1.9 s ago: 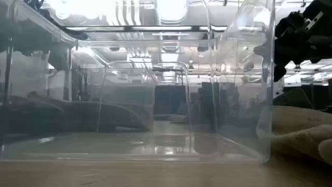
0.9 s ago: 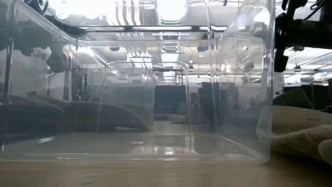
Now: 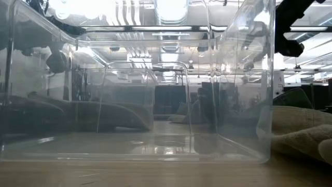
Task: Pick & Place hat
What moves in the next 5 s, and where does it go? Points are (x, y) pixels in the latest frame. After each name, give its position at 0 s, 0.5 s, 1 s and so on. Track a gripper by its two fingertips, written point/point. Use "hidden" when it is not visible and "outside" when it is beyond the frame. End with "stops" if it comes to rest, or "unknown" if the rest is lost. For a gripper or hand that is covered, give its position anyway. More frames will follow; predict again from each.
clear plastic bin: (136, 78) (136, 78) (136, 78) (136, 78) (143, 83) stops
dark green cap: (288, 105) (288, 105) (287, 105) (285, 104) (258, 107) (227, 88) hidden hidden hidden hidden (187, 9)
robot's left gripper: (86, 31)/(86, 31) (87, 32)/(87, 32) (87, 32)/(87, 32) (87, 32)/(87, 32) (87, 32)/(87, 32) (87, 33)/(87, 33) (87, 33)/(87, 33) (87, 34)/(87, 34) (88, 35)/(88, 35) (89, 39)/(89, 39) (89, 39)/(89, 39)
robot's right gripper: (246, 48)/(259, 59) (253, 78)/(267, 85) (259, 102)/(273, 107) (253, 105)/(263, 109) (248, 99)/(249, 99) (232, 63)/(232, 64) (221, 25)/(221, 26) outside outside outside outside/(142, 0)

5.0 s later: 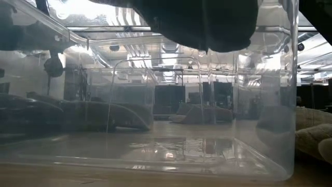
clear plastic bin: (145, 84) (146, 84) (149, 85) (149, 85) (149, 85) (149, 85) (149, 85) (149, 85) (149, 85) (149, 85) (132, 84)
dark green cap: (187, 9) (181, 33) (158, 101) (158, 101) (158, 101) (158, 101) (158, 101) (158, 101) (158, 101) (158, 101) (146, 94)
dark baseball cap: (21, 114) (21, 114) (21, 114) (21, 114) (21, 114) (21, 114) (21, 114) (21, 114) (19, 113) (10, 105) (4, 62)
robot's left gripper: (89, 39)/(89, 39) (89, 39)/(89, 39) (88, 37)/(88, 37) (84, 37)/(83, 29) (50, 43)/(51, 28) (10, 65)/(15, 52) outside outside outside outside outside
robot's right gripper: outside/(142, 0) (140, 3)/(140, 6) outside/(133, 15) outside outside outside outside outside outside outside outside

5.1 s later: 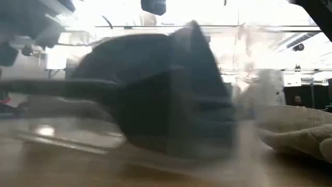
clear plastic bin: (127, 83) (115, 86) stops
dark green cap: (143, 92) (136, 101) stops
dark baseball cap: (3, 52) (8, 39) (16, 26) (25, 14) (34, 1) (103, 1) (141, 1) (148, 2) hidden hidden (174, 0)

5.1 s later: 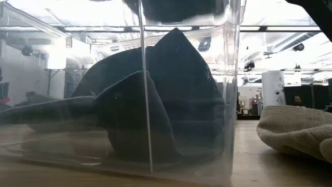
dark green cap: (136, 101) (138, 104) (141, 109) stops
dark baseball cap: (174, 0) (158, 23) (158, 52) (157, 56) stops
robot's right gripper: outside (131, 5)/(132, 7) outside/(131, 15) outside/(137, 3) outside/(141, 16) (146, 34)/(155, 47) (175, 61)/(180, 70) (194, 37)/(200, 47) (225, 66)/(235, 74) (239, 93)/(248, 100) (233, 104)/(241, 111)

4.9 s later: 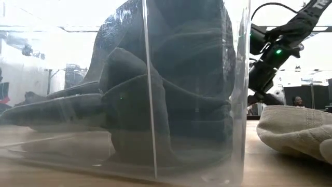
robot's right gripper: (235, 103)/(244, 110) (231, 113)/(238, 119) (231, 111)/(231, 112) (224, 76)/(224, 76) (218, 42)/(218, 43) (190, 22)/(190, 23) (157, 28)/(157, 28) (150, 54)/(150, 54) (151, 64)/(151, 65) (144, 61)/(153, 69) (146, 42)/(154, 53)

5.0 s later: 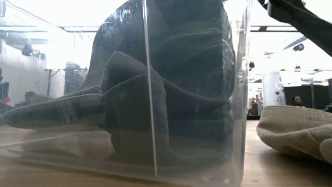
beige cap: (306, 132) (306, 132) (306, 132) (306, 132) (306, 132) (306, 132) (309, 131) (316, 127) (316, 116) (317, 96) (288, 82)
robot's right gripper: (146, 42)/(154, 53) (184, 3)/(188, 20) outside outside/(322, 33) outside outside outside outside outside outside outside

